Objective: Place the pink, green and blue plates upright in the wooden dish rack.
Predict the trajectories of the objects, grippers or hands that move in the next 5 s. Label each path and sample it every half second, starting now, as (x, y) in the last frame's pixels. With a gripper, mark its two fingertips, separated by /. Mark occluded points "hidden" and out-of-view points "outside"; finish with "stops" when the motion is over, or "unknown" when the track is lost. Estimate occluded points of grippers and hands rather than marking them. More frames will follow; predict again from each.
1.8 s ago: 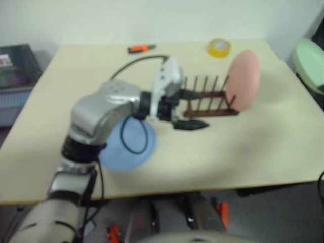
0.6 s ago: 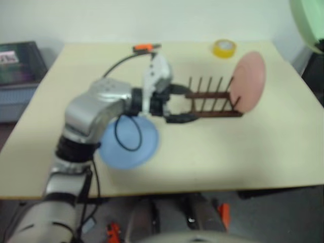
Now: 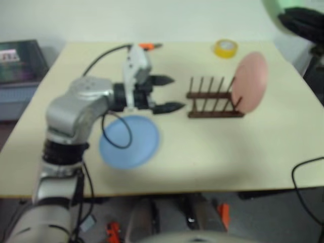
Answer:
green plate: (283, 0) (251, 6) (228, 18) (223, 37) (222, 47) (224, 57) (224, 61) (223, 65) (225, 67) (229, 77) (228, 77)
right gripper: (277, 16)/(284, 10) (254, 17)/(260, 11) (234, 21)/(240, 18) (230, 37)/(233, 36) (228, 46)/(232, 45) (230, 55)/(233, 54) (230, 57)/(233, 56) (229, 61)/(232, 60) (232, 62)/(235, 62) (229, 66)/(233, 67) (225, 71)/(239, 69)

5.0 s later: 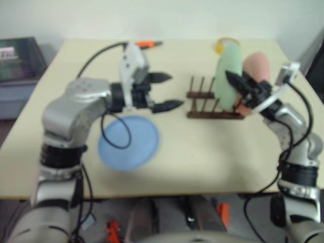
blue plate: (129, 142) (129, 142) (129, 142) (129, 142) (129, 142) (129, 142) (129, 142) (129, 139) (134, 112) (139, 80) (141, 79)
left gripper: (173, 77)/(184, 102) (173, 77)/(185, 102) (173, 77)/(185, 102) (172, 77)/(184, 102) (121, 76)/(137, 98) (107, 103)/(121, 117) (110, 125)/(122, 133) (112, 128)/(117, 128) (110, 99)/(114, 98) (113, 69)/(117, 68) (115, 67)/(118, 66)
right gripper: (225, 71)/(239, 69) (226, 74)/(241, 71) (233, 68)/(245, 61) (245, 48)/(258, 38) (215, 76)/(223, 57) (189, 114)/(191, 95) (184, 122)/(186, 105) (184, 123)/(186, 106) (173, 121)/(175, 104) (148, 117)/(149, 103) (148, 112)/(148, 105)

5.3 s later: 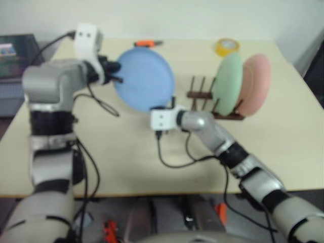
blue plate: (144, 80) (144, 80) (146, 78) (149, 76) (154, 63) (165, 37) (191, 32) (204, 44) (206, 55) (205, 59) (204, 64)
left gripper: (118, 67)/(121, 66) (119, 68)/(123, 67) (109, 60)/(124, 66) (100, 53)/(121, 65) (92, 51)/(113, 67) (97, 57)/(116, 75) (110, 62)/(127, 81) (114, 65)/(130, 83) stops
right gripper: (149, 110)/(149, 108) (149, 110)/(149, 108) (150, 108)/(151, 106) (152, 106)/(152, 104) (153, 94)/(154, 92) (159, 70)/(161, 68) (184, 53)/(187, 51) (199, 57)/(201, 55) (202, 66)/(204, 64) (202, 68)/(204, 66) (202, 70)/(205, 69)

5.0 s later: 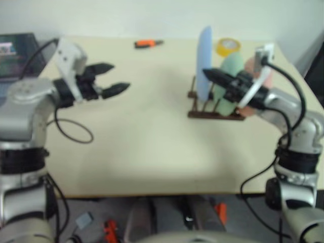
green plate: (229, 84) (234, 85) (237, 86) (239, 86) (239, 86) (239, 86) (239, 86) (238, 86) (233, 85) (229, 84) (229, 84)
blue plate: (204, 64) (205, 74) (205, 81) stops
left gripper: (114, 66)/(131, 85) (117, 68)/(132, 87) (117, 68)/(132, 87) (118, 69)/(133, 87) (135, 70)/(148, 90) (142, 72)/(154, 93) (144, 75)/(155, 96) (143, 76)/(154, 97) (144, 76)/(155, 97) (140, 77)/(152, 98) (122, 81)/(136, 102)
right gripper: (202, 70)/(205, 69) (205, 77)/(208, 77) (204, 79)/(208, 79) (213, 79)/(226, 67) (240, 95)/(245, 91) (245, 107)/(247, 106) (244, 113)/(246, 111) (240, 108)/(242, 107) (237, 99)/(239, 98) (241, 87)/(243, 85) (277, 92)/(281, 88)

